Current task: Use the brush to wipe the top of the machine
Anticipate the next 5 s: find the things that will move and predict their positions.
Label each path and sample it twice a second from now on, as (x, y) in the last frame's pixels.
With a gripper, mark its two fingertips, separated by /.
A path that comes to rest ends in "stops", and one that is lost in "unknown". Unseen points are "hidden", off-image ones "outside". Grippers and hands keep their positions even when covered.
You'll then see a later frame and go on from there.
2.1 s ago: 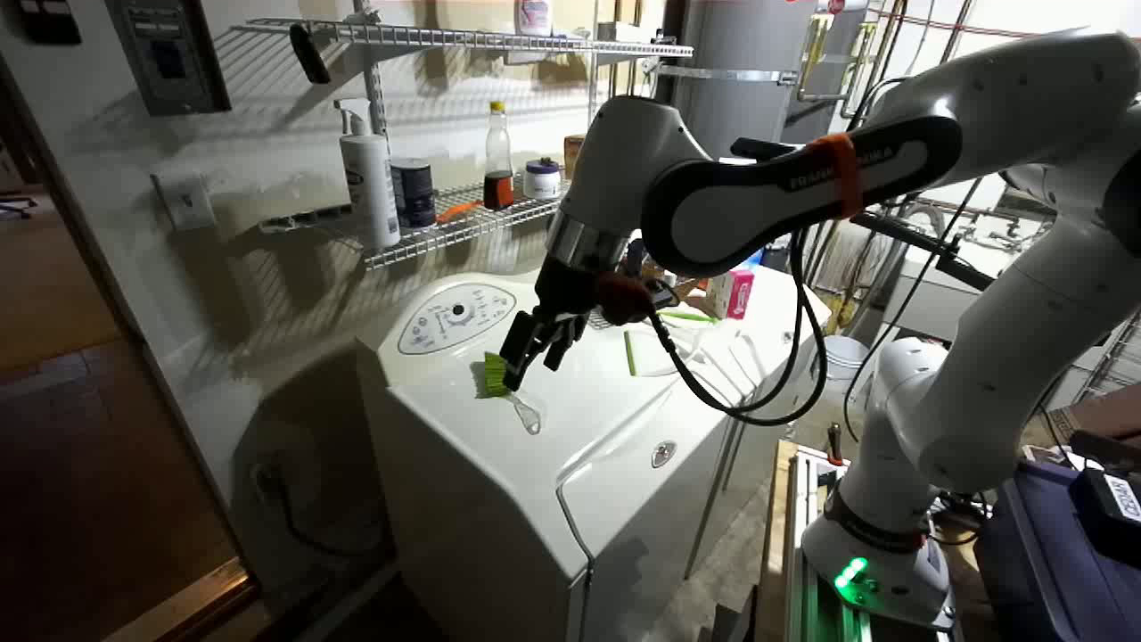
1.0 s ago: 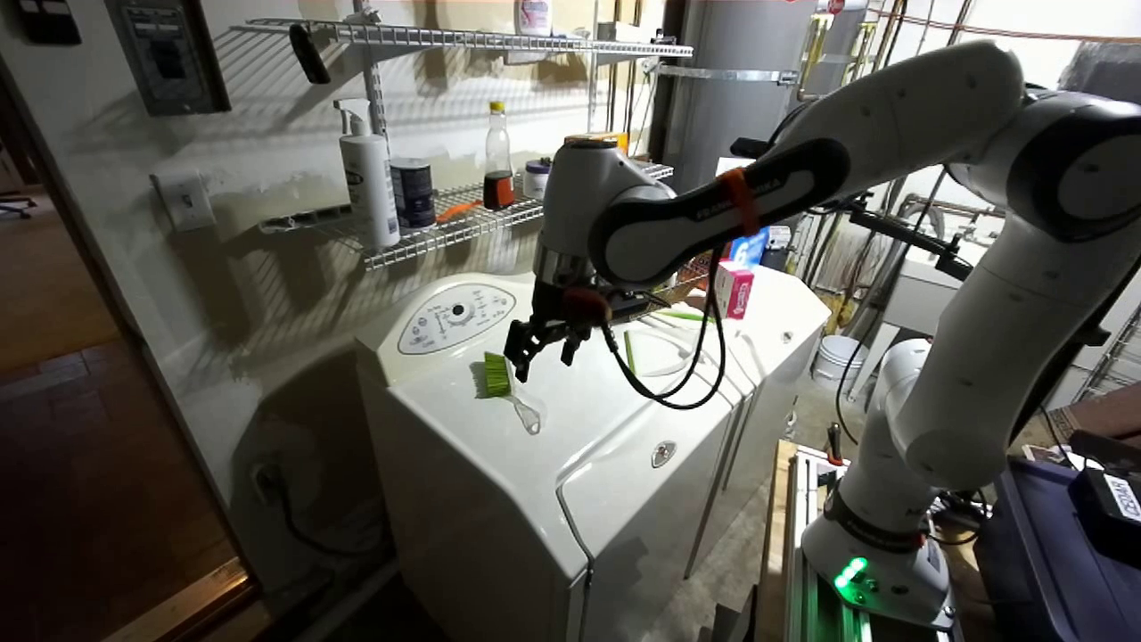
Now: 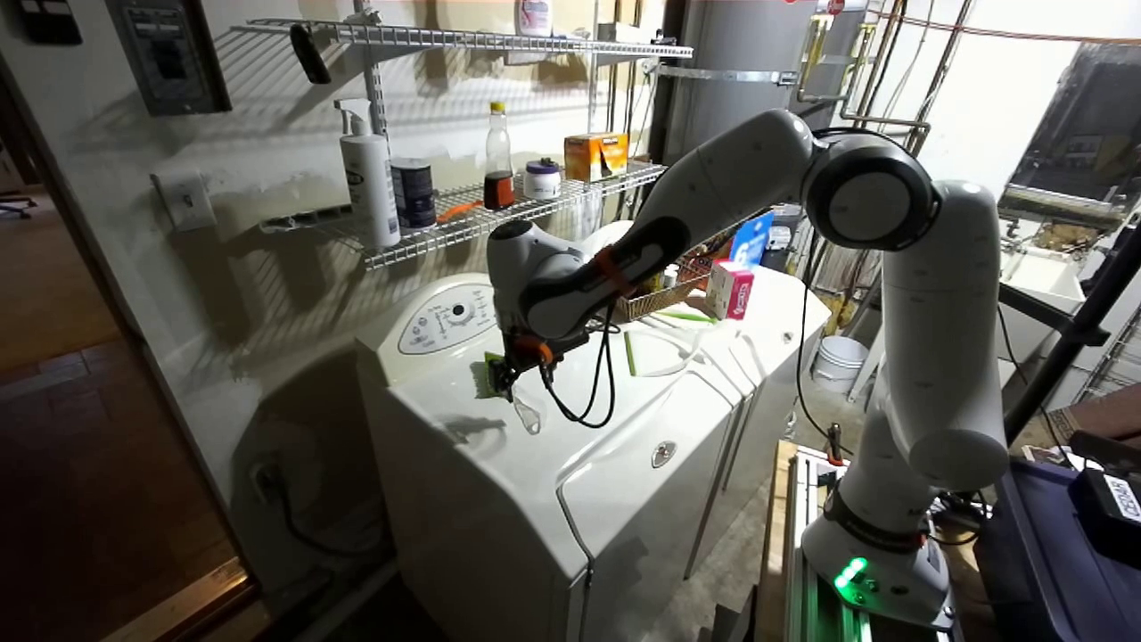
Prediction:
gripper: (548, 379)/(511, 397) (533, 374)/(497, 387) (535, 387)/(505, 401) (529, 397)/(514, 404) (524, 398)/(521, 399) (543, 376)/(539, 378) (566, 394)/(563, 399) (560, 403)/(557, 408) (546, 413)/(545, 418) (534, 436)/(533, 441) (550, 427)/(550, 432)

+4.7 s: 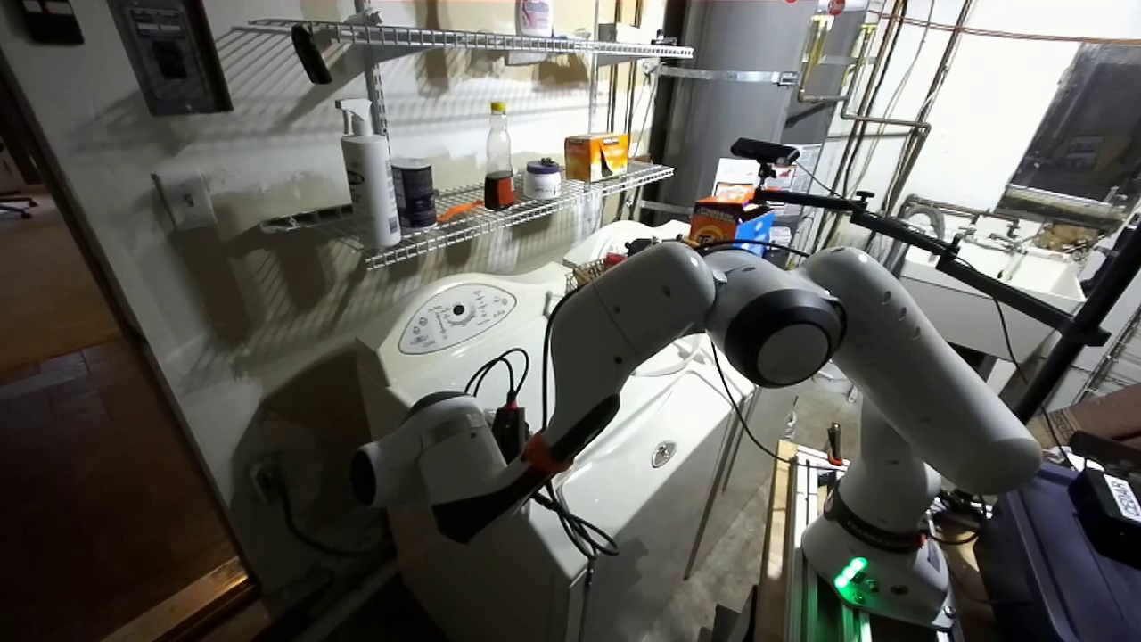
green brush with clear handle: hidden hidden hidden hidden hidden hidden hidden hidden (453, 399) (477, 399) (504, 383)
gripper: (536, 436)/(536, 441) (561, 422)/(562, 427) (601, 403)/(602, 408) (631, 380)/(632, 385) (629, 369)/(630, 373) (597, 345)/(598, 350) (538, 353)/(537, 358) (496, 387)/(494, 392) (475, 398)/(473, 402) (495, 404)/(493, 408) (529, 388)/(527, 392)

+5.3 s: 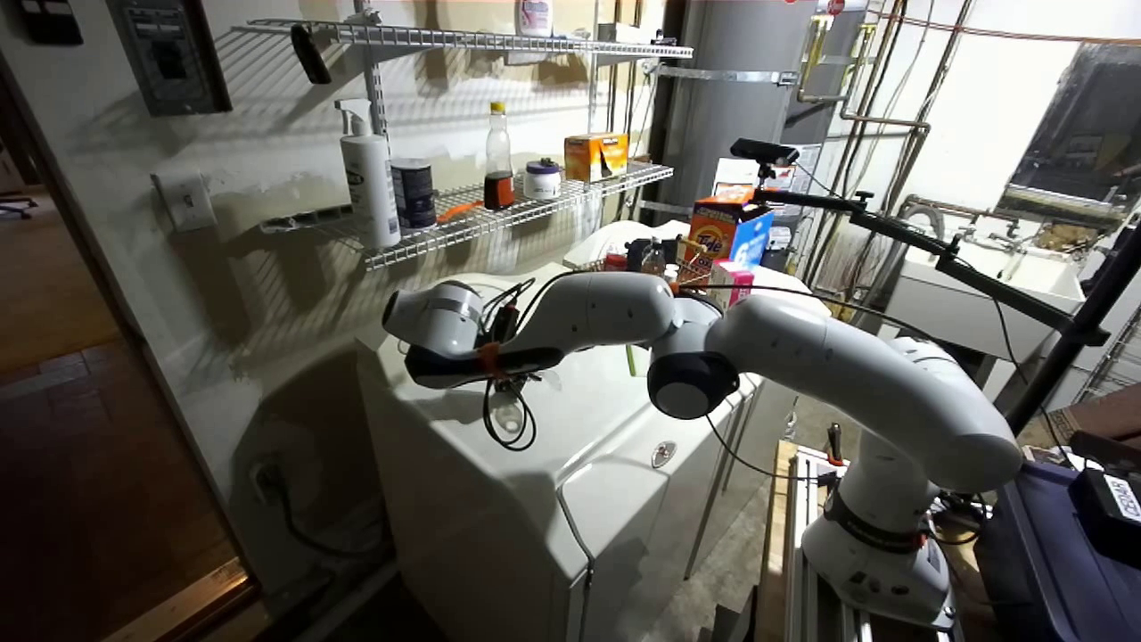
green brush with clear handle: (517, 373) hidden hidden (588, 374) hidden hidden hidden hidden hidden (595, 363) (610, 366)
gripper: (540, 371)/(539, 375) (549, 369)/(549, 374) (568, 368)/(568, 373) (601, 368)/(601, 373) (607, 368)/(607, 372) (584, 362)/(584, 366) (565, 362)/(565, 366) (580, 344)/(580, 348) (599, 345)/(599, 349) (617, 350)/(617, 354) (630, 352)/(630, 356)

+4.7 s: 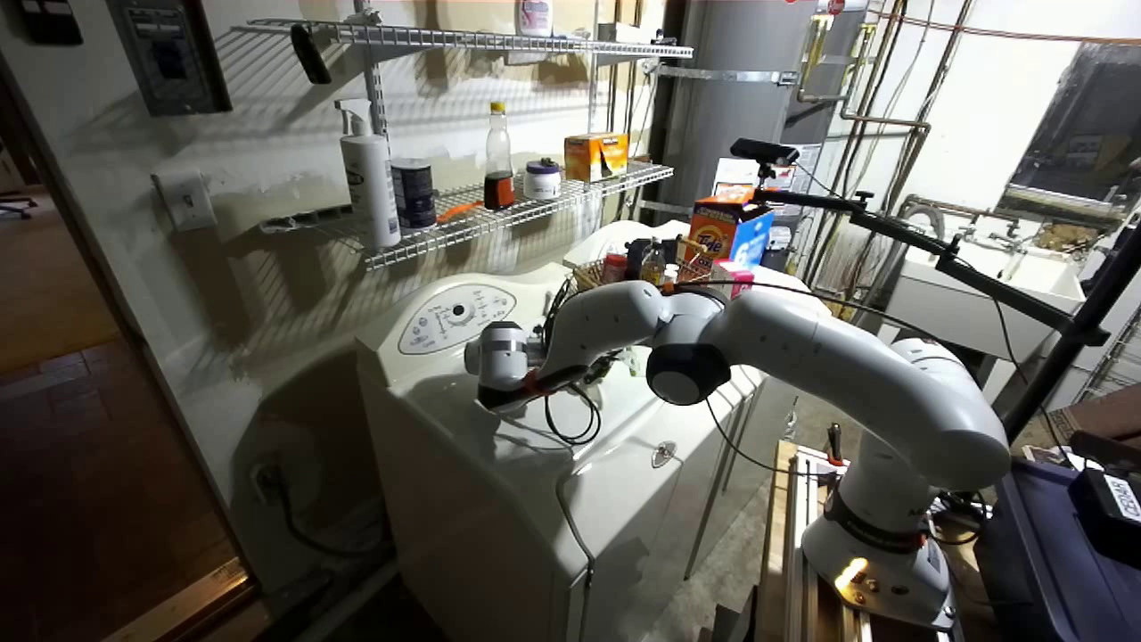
green brush with clear handle: (603, 364) (616, 368) (629, 369) (626, 369) (604, 367) (595, 363) (597, 358) (599, 371) (608, 382) (629, 376) (648, 371)
gripper: (623, 351)/(623, 355) (637, 352)/(638, 356) (652, 350)/(652, 354) (651, 353)/(651, 357) (620, 359)/(620, 363) (599, 365)/(598, 369) (615, 350)/(615, 354) (603, 362)/(603, 366) (623, 381)/(623, 385) (644, 371)/(645, 375) (665, 364)/(666, 368)

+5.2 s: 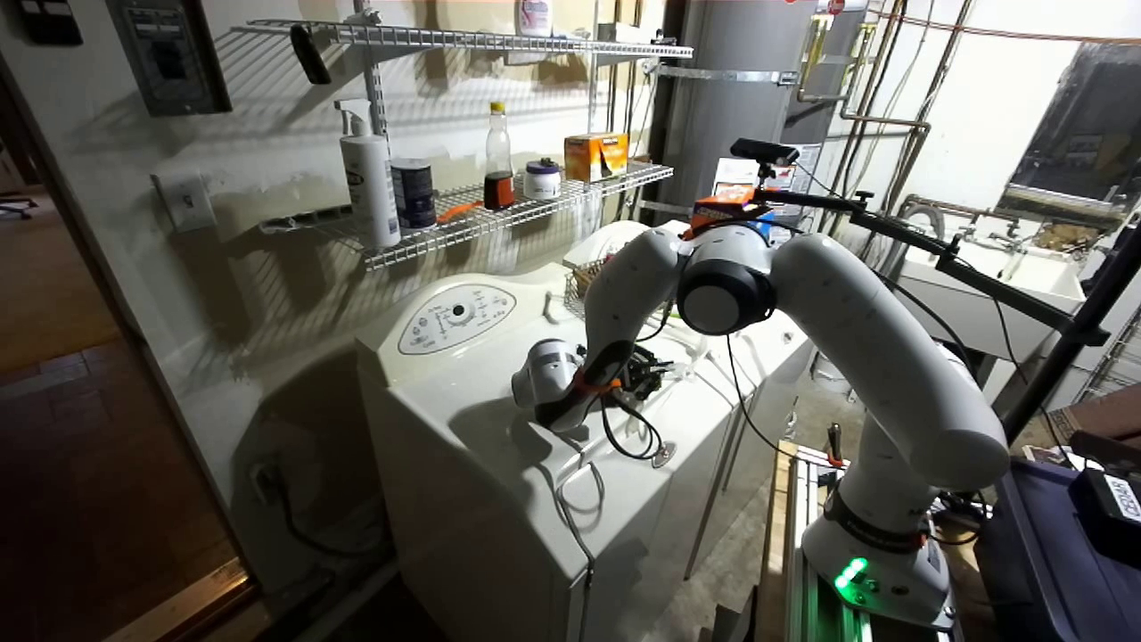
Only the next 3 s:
green brush with clear handle: (654, 369) (638, 364) (620, 361) (601, 366) (593, 376) stops
gripper: (671, 361)/(672, 365) (662, 359)/(663, 364) (637, 353)/(637, 357) (610, 363)/(610, 367) (604, 366)/(604, 376) (583, 355)/(585, 387) (571, 337)/(568, 377)

